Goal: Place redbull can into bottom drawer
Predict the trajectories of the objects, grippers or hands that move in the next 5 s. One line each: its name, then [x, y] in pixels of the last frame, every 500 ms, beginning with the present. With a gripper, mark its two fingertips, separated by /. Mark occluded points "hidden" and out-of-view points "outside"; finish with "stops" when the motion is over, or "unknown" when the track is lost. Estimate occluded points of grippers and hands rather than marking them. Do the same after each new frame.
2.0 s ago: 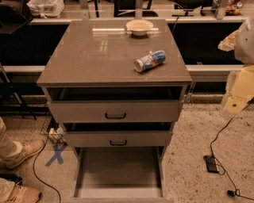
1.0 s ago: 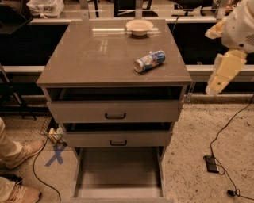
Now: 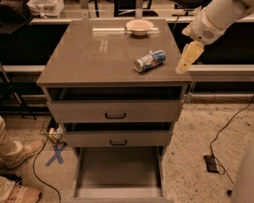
Red Bull can: [150, 61] [150, 61] [150, 61] [150, 61] [150, 62] [144, 63] [144, 60] [147, 60] [147, 61] [151, 63] [148, 69]
robot gripper with yellow fingers: [179, 73]/[183, 33] [166, 72]/[172, 36] [155, 73]/[161, 40] [151, 75]/[155, 43] [149, 76]/[152, 48] [148, 72]/[151, 55] [148, 69]/[151, 54] [152, 69]/[155, 54] [153, 70]/[156, 55] [155, 73]/[159, 58] [151, 80]/[156, 64]

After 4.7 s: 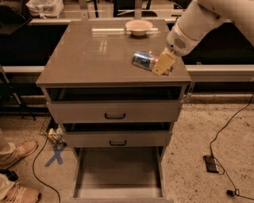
Red Bull can: [152, 64] [146, 72] [141, 80] [139, 104] [135, 138] [127, 154] [125, 159] [125, 158] [124, 155] [125, 154] [126, 158]
robot gripper with yellow fingers: [156, 74]/[160, 59] [149, 83]/[154, 67] [142, 92]/[148, 76] [141, 117]/[147, 101] [137, 151]/[142, 136] [130, 166]/[135, 151] [128, 171]/[133, 157] [127, 169]/[132, 156] [125, 165]/[130, 154] [125, 164]/[130, 153] [125, 168]/[131, 158]

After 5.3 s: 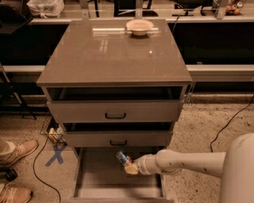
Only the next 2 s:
Red Bull can: [127, 162] [125, 165] [123, 169] [121, 169] [117, 177]
robot gripper with yellow fingers: [126, 171]/[131, 162] [124, 174]/[129, 165] [123, 176]/[127, 168] [120, 175]/[124, 166] [117, 176]/[120, 166]

